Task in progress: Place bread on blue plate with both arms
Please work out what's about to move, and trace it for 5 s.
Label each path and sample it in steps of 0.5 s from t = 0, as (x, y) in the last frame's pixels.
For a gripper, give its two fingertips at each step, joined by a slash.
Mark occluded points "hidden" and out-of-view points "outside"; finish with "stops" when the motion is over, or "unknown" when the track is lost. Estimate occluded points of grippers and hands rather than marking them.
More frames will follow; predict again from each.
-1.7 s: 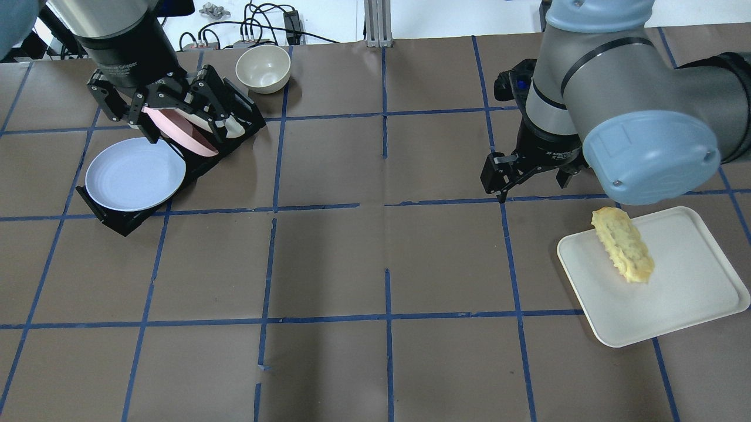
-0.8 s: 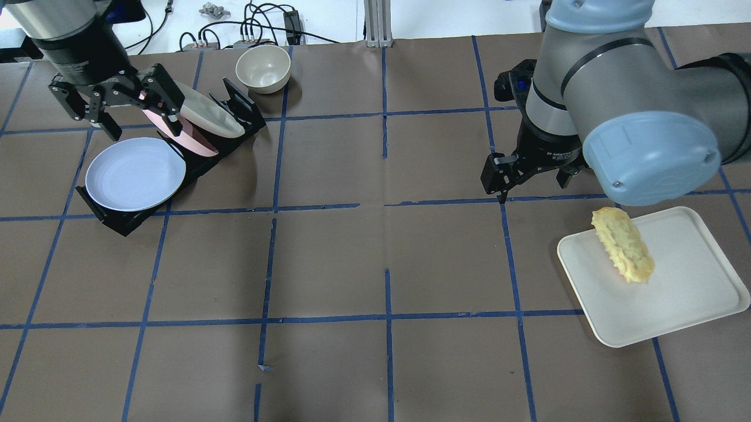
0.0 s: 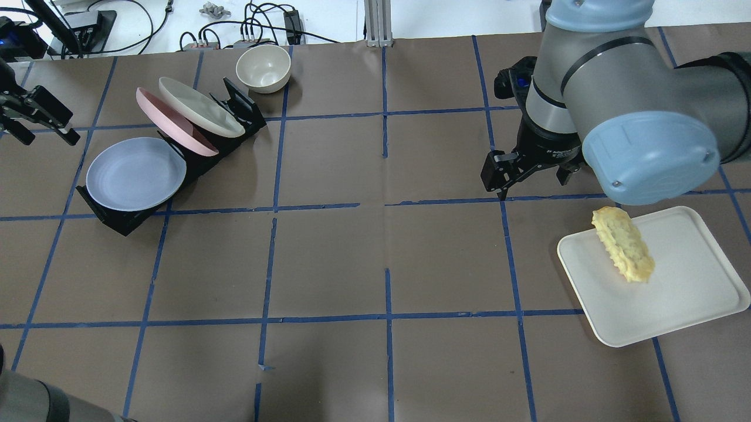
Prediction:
blue plate: (136, 175) (137, 175) (138, 176) (138, 176) (138, 177) (134, 173) (116, 168) (153, 181) (199, 196) (305, 194) (355, 190)
robot's left gripper: (31, 140)/(73, 141) (37, 141)/(69, 144) (67, 151)/(94, 153) (91, 157)/(115, 157) (106, 166)/(122, 163) (107, 162)/(109, 161) (81, 156)/(83, 155) (76, 169)/(78, 168) (151, 183)/(154, 182) (257, 182)/(260, 181) (313, 178)/(315, 178)

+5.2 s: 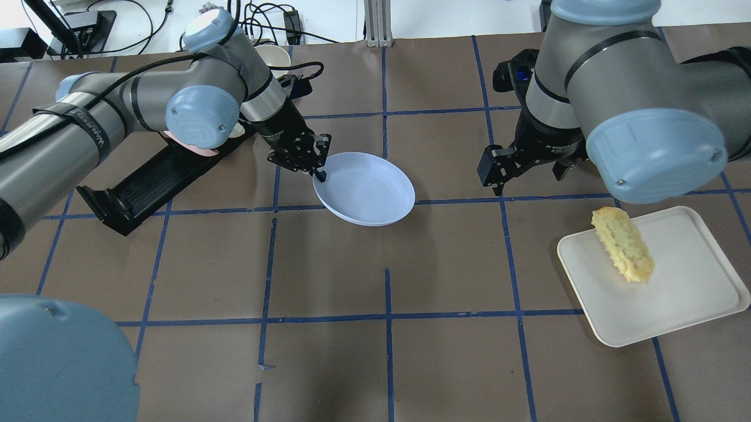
blue plate: (364, 189) (376, 196) (371, 207) stops
robot's left gripper: (320, 178)/(323, 178) (337, 177)/(341, 177) (285, 157)/(321, 151) (199, 151)/(247, 149) (158, 139)/(214, 140) (143, 138)/(203, 137) stops
robot's right gripper: (498, 189)/(554, 176) (498, 190)/(555, 176) (497, 192)/(553, 178) (497, 193)/(553, 179) (497, 192)/(553, 178) (497, 191)/(553, 177) (497, 191)/(553, 177) (504, 193)/(557, 176) (562, 213)/(607, 194) (611, 231)/(650, 211) (604, 249)/(638, 234)

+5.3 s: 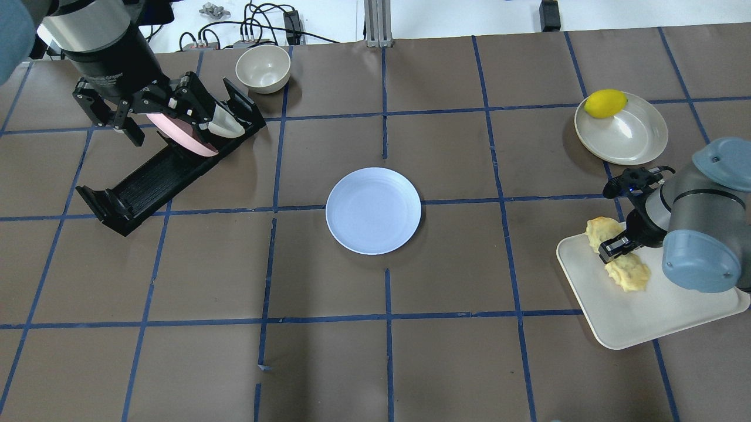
long yellow bread: (618, 254) (569, 238) (469, 206) (385, 190) (367, 195) (364, 200) stops
robot's right gripper: (604, 257)/(622, 250) (577, 241)/(583, 239) (471, 200)/(476, 198) (372, 185)/(377, 183) (362, 193)/(381, 188) (362, 178)/(402, 166) (422, 169)/(465, 157) (512, 187)/(560, 178) (540, 200)/(593, 193) stops

